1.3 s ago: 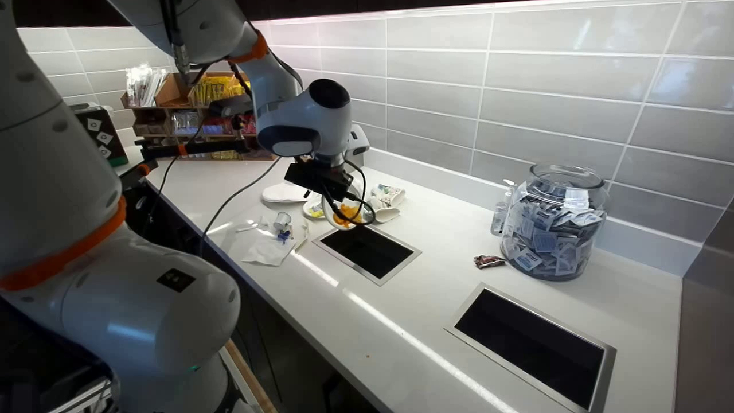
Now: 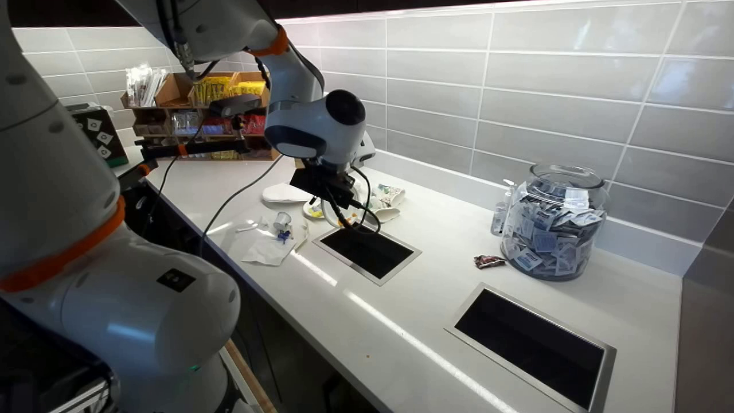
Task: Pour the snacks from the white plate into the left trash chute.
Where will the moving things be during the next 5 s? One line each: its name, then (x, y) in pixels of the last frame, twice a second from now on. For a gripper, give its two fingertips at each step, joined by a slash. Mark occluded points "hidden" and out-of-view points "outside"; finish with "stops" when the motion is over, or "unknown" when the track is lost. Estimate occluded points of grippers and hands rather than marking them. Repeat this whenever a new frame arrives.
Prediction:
white paper plate: (339, 206) (339, 206) (341, 205) (346, 207) (349, 210) (349, 212) (349, 213) (349, 213) (344, 213) (339, 216) (349, 235)
gripper: (327, 188)/(326, 187) (323, 187)/(322, 186) (319, 181)/(318, 180) (326, 179)/(325, 179) (327, 181)/(326, 181) (323, 179)/(322, 178) (322, 179)/(321, 178) (322, 179)/(321, 178) (321, 182)/(320, 181) (320, 201)/(319, 200) (330, 221)/(329, 221)

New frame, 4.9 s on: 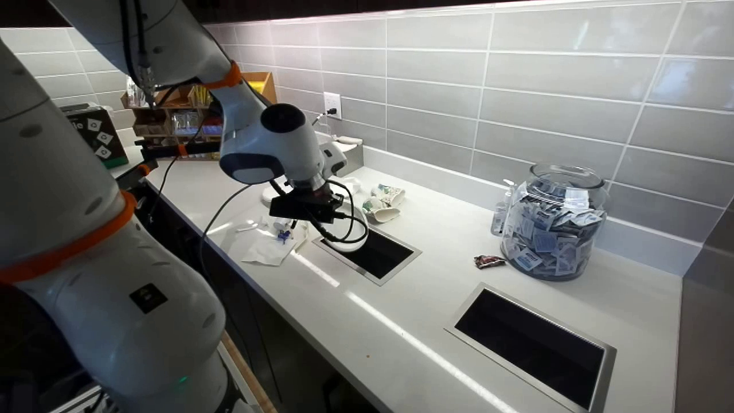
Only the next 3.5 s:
white paper plate: (344, 227) (353, 259) (354, 294) stops
gripper: (325, 214)/(324, 214) (344, 258)/(343, 258) (335, 278)/(334, 278) (340, 263)/(325, 262) (345, 246)/(318, 243) (346, 248)/(321, 240) stops

